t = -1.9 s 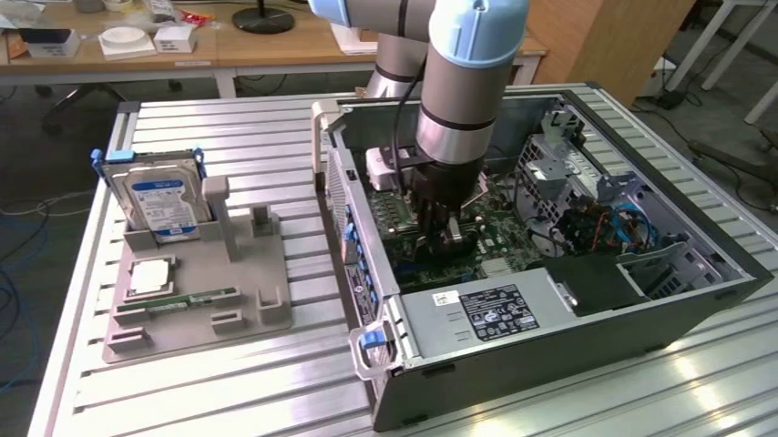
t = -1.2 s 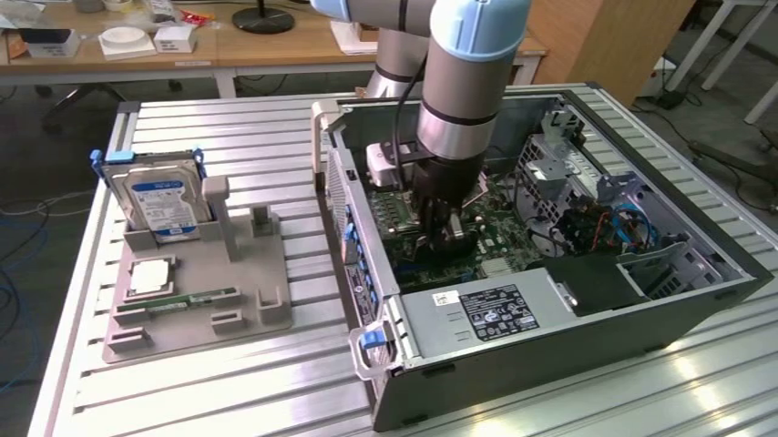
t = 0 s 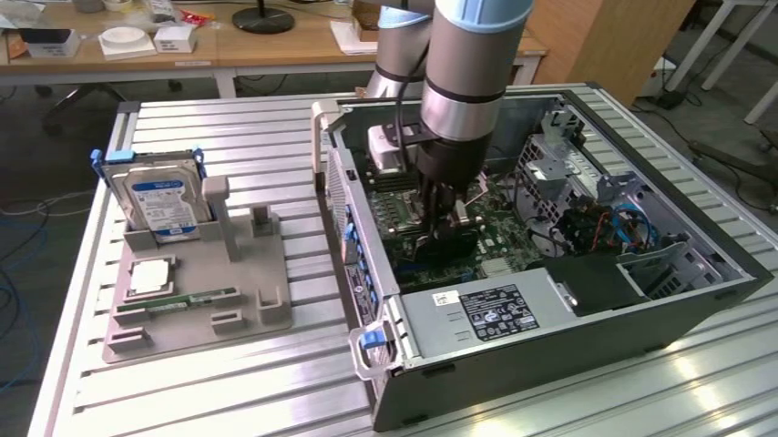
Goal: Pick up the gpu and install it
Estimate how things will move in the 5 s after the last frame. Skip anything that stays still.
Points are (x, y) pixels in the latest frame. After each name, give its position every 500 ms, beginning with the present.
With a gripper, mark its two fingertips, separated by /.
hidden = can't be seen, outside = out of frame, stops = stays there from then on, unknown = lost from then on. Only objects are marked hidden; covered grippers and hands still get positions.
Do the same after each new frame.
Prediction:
gripper: (428, 232)/(434, 245) (430, 227)/(437, 240) (431, 226)/(437, 239) (433, 230)/(435, 234) (435, 232)/(435, 232) (445, 230)/(445, 230) stops

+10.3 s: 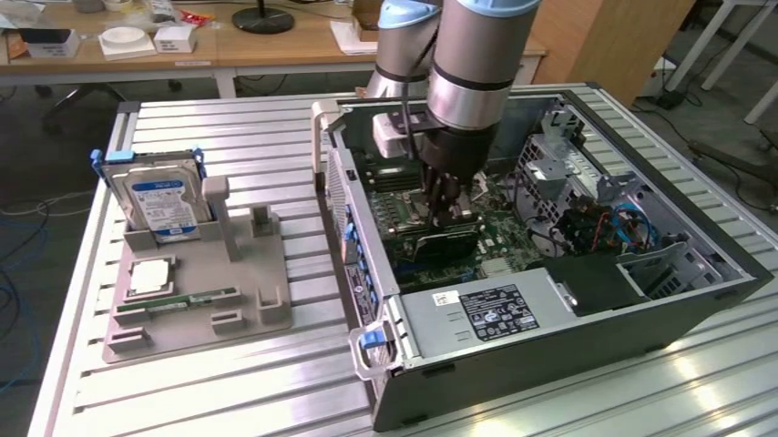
gripper: (432, 232)/(432, 232) (425, 232)/(425, 232) (423, 229)/(423, 229) (417, 229)/(417, 229) (411, 229)/(411, 229) (401, 231)/(401, 231) (395, 232)/(395, 232) (390, 232)/(390, 233) (389, 229)/(389, 229) (386, 225)/(386, 225) (380, 224)/(380, 224)

